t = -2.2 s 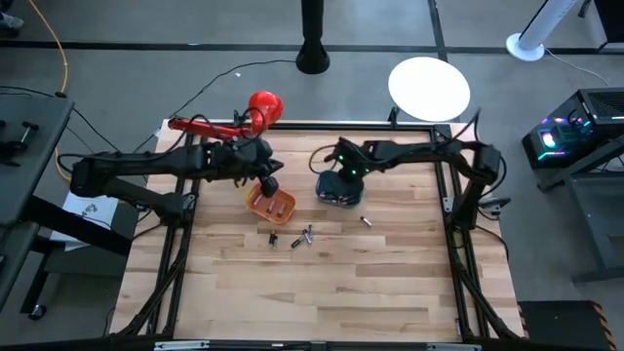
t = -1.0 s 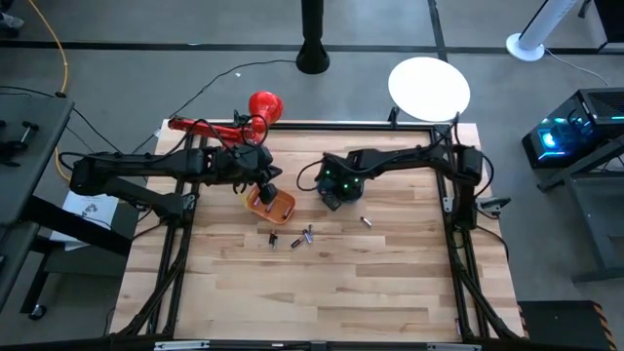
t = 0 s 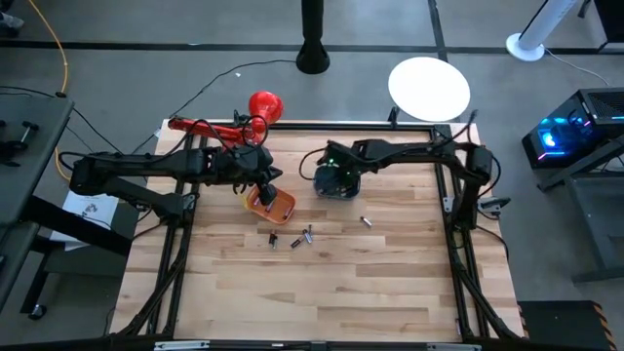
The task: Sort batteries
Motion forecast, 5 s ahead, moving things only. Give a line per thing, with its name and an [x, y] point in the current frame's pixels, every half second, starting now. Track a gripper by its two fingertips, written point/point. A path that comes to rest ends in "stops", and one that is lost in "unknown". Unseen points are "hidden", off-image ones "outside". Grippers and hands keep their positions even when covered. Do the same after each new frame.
robot's left gripper: [281, 173]/[281, 173] [284, 156]/[284, 156] [271, 109]/[271, 109] [272, 117]/[272, 117] [289, 193]/[289, 193] [270, 198]/[270, 198] [271, 194]/[271, 194] [269, 180]/[269, 180] [266, 170]/[266, 170] [256, 147]/[256, 147] [251, 149]/[251, 149]
robot's right gripper: [341, 176]/[341, 176] [354, 162]/[354, 162] [350, 122]/[350, 122] [350, 124]/[350, 124] [359, 209]/[359, 209] [380, 240]/[380, 240] [376, 222]/[376, 222] [364, 223]/[370, 216] [367, 227]/[371, 222] [312, 210]/[312, 210] [272, 201]/[275, 197]

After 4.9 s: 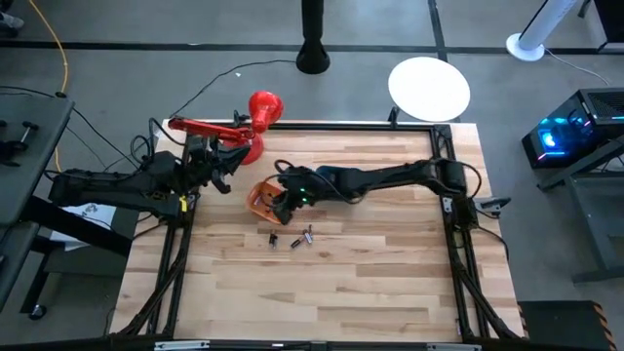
robot's left gripper: [250, 148]/[250, 148] [257, 159]/[257, 159] [270, 193]/[270, 193] [272, 194]/[272, 194] [272, 191]/[272, 191] [273, 187]/[273, 187] [274, 182]/[274, 182] [275, 173]/[275, 173] [275, 170]/[275, 170] [274, 165]/[274, 165] [271, 160]/[271, 160]
robot's right gripper: [274, 200]/[275, 199] [296, 212]/[301, 202] [312, 247]/[317, 238] [306, 234]/[313, 227] [305, 237]/[311, 230] [318, 235]/[324, 227] [323, 234]/[326, 227] [318, 207]/[322, 201] [331, 207]/[335, 200] [335, 214]/[336, 212] [317, 232]/[318, 230]

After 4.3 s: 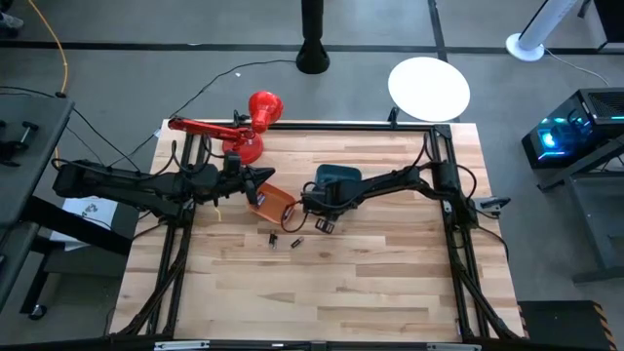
teal tray: [338, 181] [338, 181] [338, 181] [338, 181] [338, 181] [346, 177] [350, 174] stops
robot's left gripper: [275, 170]/[275, 170] [274, 162]/[274, 162] [256, 149]/[256, 149] [252, 149]/[252, 149] [267, 157]/[267, 157] [276, 160]/[276, 160] [276, 159]/[276, 159] [277, 161]/[277, 161] [277, 161]/[277, 161] [266, 147]/[266, 147] [262, 150]/[262, 150]
robot's right gripper: [330, 211]/[333, 206] [346, 227]/[347, 225] [282, 213]/[283, 213] [288, 209]/[298, 201] [321, 210]/[329, 200] [322, 187]/[330, 180] [317, 200]/[324, 193] [323, 199]/[332, 193] [326, 207]/[333, 201] [313, 200]/[313, 200] [281, 203]/[283, 201]

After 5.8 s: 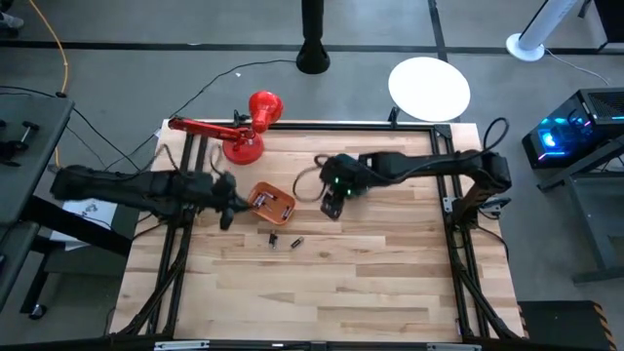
black battery: [272, 237] hidden hidden hidden hidden hidden hidden hidden hidden [349, 178] [349, 178]
robot's left gripper: [254, 207]/[254, 207] [268, 245]/[268, 246] [268, 236]/[278, 242] [263, 231]/[273, 235] [260, 234]/[261, 235] [261, 198]/[262, 199] [307, 165]/[308, 167] [353, 162]/[354, 164] [337, 172]/[341, 183] [302, 232]/[305, 243] [294, 242]/[298, 252]
robot's right gripper: [323, 200]/[330, 190] [338, 202]/[346, 192] [373, 186]/[380, 174] [392, 167]/[401, 155] [397, 164]/[406, 153] [398, 163]/[407, 152] [393, 159]/[405, 152] [383, 151]/[395, 146] [385, 152]/[396, 145] stops

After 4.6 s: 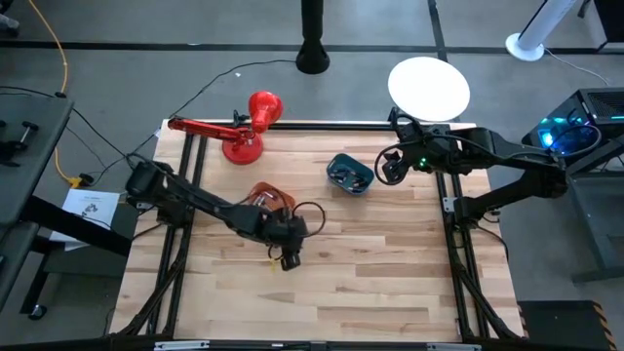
robot's left gripper: [299, 236]/[302, 246] [292, 244]/[297, 253] [326, 205]/[327, 206] [347, 164]/[348, 168] [316, 178]/[319, 187] [274, 237]/[279, 243] [279, 242]/[285, 245] [271, 242]/[278, 244] [276, 244]/[277, 244] [260, 210]/[261, 210] [272, 206]/[274, 212]
robot's right gripper: [385, 155]/[396, 147] [386, 156]/[396, 147] [383, 154]/[394, 145] [370, 143]/[381, 136] [365, 151]/[375, 144] [371, 163]/[381, 153] [375, 165]/[383, 153] [376, 168]/[382, 155] stops

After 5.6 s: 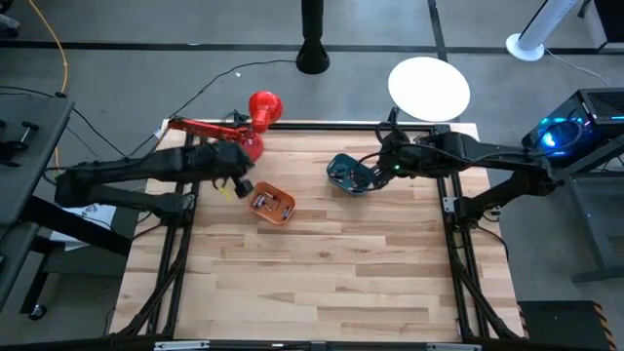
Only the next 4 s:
orange tray: [270, 203] [270, 203] [270, 203] [274, 210] [280, 221] stops
teal tray: [350, 174] [350, 174] [350, 174] [350, 174] [350, 174] [350, 174] [350, 174] [350, 174] [348, 188]
silver battery: [261, 201] [261, 201] [261, 201] [266, 207] [275, 219] stops
silver battery: [286, 212] [286, 212] [286, 212] [286, 216] [290, 224] stops
thin gray battery: [270, 196] [270, 196] [270, 196] [273, 203] [277, 213] stops
black battery: [349, 178] [349, 178] [349, 178] [349, 178] [349, 178] [349, 178] [349, 178] [349, 178] [348, 192]
black battery: [353, 175] [353, 175] [353, 175] [353, 175] [353, 175] [353, 175] [353, 175] [353, 175] [351, 188]
thin gray battery: [276, 205] [276, 205] [276, 205] [278, 211] [282, 221] stops
robot's left gripper: [254, 166]/[254, 166] [248, 152]/[248, 152] [264, 163]/[264, 163] [269, 177]/[269, 177] [287, 206]/[287, 206] [264, 195]/[264, 195] [258, 191]/[258, 191] [258, 206]/[258, 206] [260, 200]/[260, 200]
robot's right gripper: [378, 163]/[387, 157] [397, 170]/[397, 169] [381, 197]/[381, 197] [374, 197]/[374, 197] [373, 194]/[373, 194] [371, 180]/[371, 180] [368, 180]/[368, 180] [359, 147]/[359, 147] [340, 164]/[340, 164]

